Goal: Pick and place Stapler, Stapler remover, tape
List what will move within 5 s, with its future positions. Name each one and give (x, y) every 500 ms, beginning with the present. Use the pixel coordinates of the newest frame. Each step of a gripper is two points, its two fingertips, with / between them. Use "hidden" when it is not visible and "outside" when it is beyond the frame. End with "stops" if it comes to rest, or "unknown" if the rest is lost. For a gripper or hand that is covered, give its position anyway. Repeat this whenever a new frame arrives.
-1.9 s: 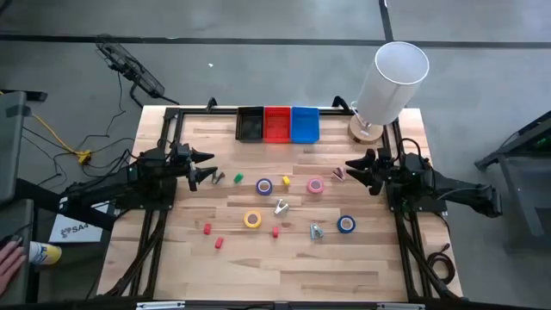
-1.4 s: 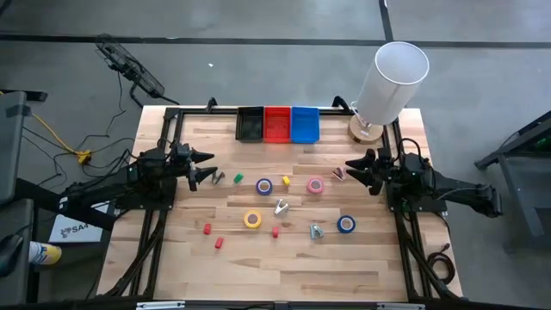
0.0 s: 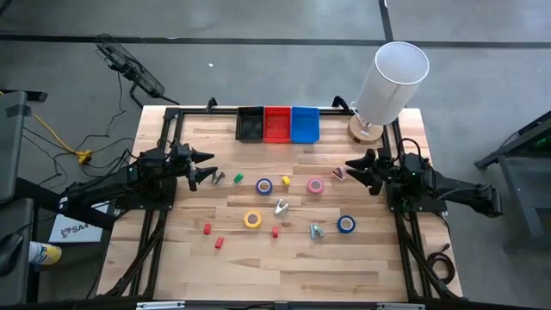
robot's right gripper: (346, 171)/(345, 164) (346, 171)/(345, 164) (346, 171)/(345, 164) (346, 171)/(345, 164) (349, 162)/(350, 154) (345, 151)/(346, 143) (337, 154)/(340, 147) (346, 159)/(355, 154) (345, 171)/(357, 164) (339, 180)/(351, 170) (335, 180)/(346, 170)

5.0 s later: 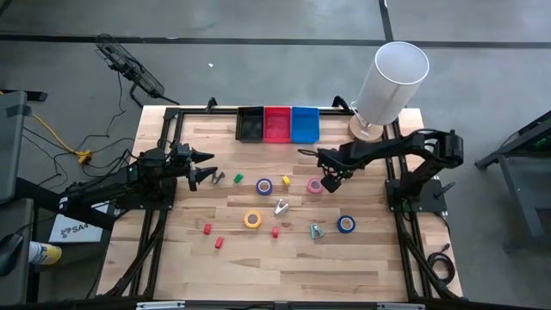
pink staple remover: hidden (339, 175) (339, 176) (338, 178) hidden hidden hidden hidden (305, 126) (304, 129) (303, 132)
robot's right gripper: (335, 180)/(346, 170) (330, 179)/(340, 168) (331, 179)/(339, 170) (333, 178)/(337, 174) (333, 178)/(336, 175) (324, 169)/(327, 167) (312, 142)/(316, 140) (302, 129)/(306, 128) (300, 117)/(304, 116) (301, 120)/(306, 119) (298, 129)/(302, 128)

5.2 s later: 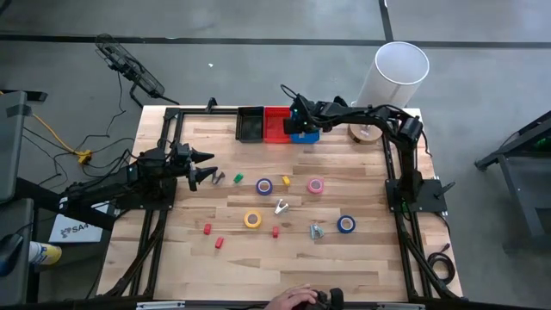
robot's right gripper: (297, 129)/(302, 129) (294, 130)/(303, 129) (294, 126)/(305, 125) (291, 128)/(301, 125) (287, 146)/(295, 139) (300, 181)/(306, 171) (334, 211)/(341, 203) (348, 220)/(357, 213) (347, 223)/(356, 215) (351, 222)/(356, 219) (344, 220)/(346, 219)

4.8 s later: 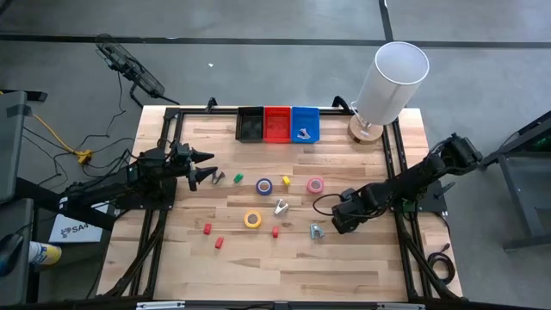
blue tape roll: hidden hidden (284, 174) (275, 157) (272, 148) (273, 147) (274, 144) (273, 143) (270, 143) stops
robot's left gripper: (214, 156)/(218, 168) (214, 156)/(218, 168) (215, 159)/(218, 169) (213, 153)/(207, 161) (227, 144)/(223, 153) (260, 149)/(257, 159) (271, 144)/(268, 154) stops
robot's right gripper: (352, 221)/(354, 220) (319, 206)/(321, 205) (285, 167)/(286, 166) (275, 153)/(275, 152) (272, 145)/(273, 145) (273, 145)/(274, 144) (274, 142)/(275, 141) (275, 139)/(276, 138) (270, 142)/(271, 141) stops

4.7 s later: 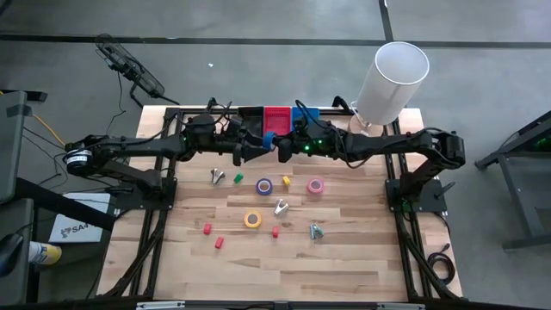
blue tape roll: (268, 141) (266, 142) (266, 144) (265, 146) (263, 142) (250, 130) (245, 122) (249, 121) hidden hidden hidden
robot's left gripper: (271, 145)/(270, 153) (270, 144)/(270, 152) (270, 149)/(270, 152) (269, 153)/(269, 154) (268, 146)/(269, 147) (251, 130)/(252, 130) (248, 128)/(249, 128) (252, 125)/(253, 126) (251, 130)/(252, 131) stops
robot's right gripper: (271, 137)/(272, 136) (268, 139)/(268, 139) (268, 141)/(269, 140) (266, 147)/(268, 145) (276, 150)/(279, 147) (302, 140)/(307, 136) (315, 139)/(321, 136) stops

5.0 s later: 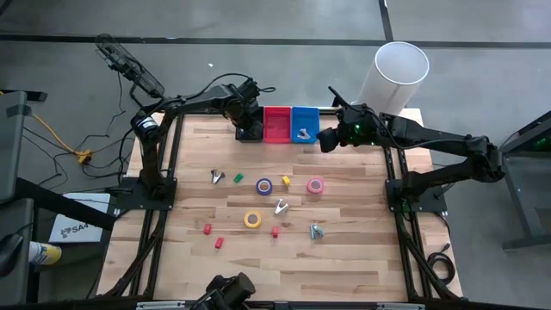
robot's left gripper: (249, 130)/(253, 133) (248, 130)/(255, 134) (247, 139)/(253, 143) (253, 136)/(259, 142) (253, 149)/(259, 157) (256, 159)/(262, 167) (252, 175)/(257, 183) (256, 174)/(263, 181) (255, 178)/(262, 184) (256, 179)/(263, 185) (258, 183)/(259, 185)
robot's right gripper: (317, 135)/(322, 133) (316, 137)/(322, 134) (316, 137)/(322, 135) (318, 141)/(323, 138) (319, 147)/(325, 144) (320, 154)/(325, 150) (325, 152)/(330, 148) stops

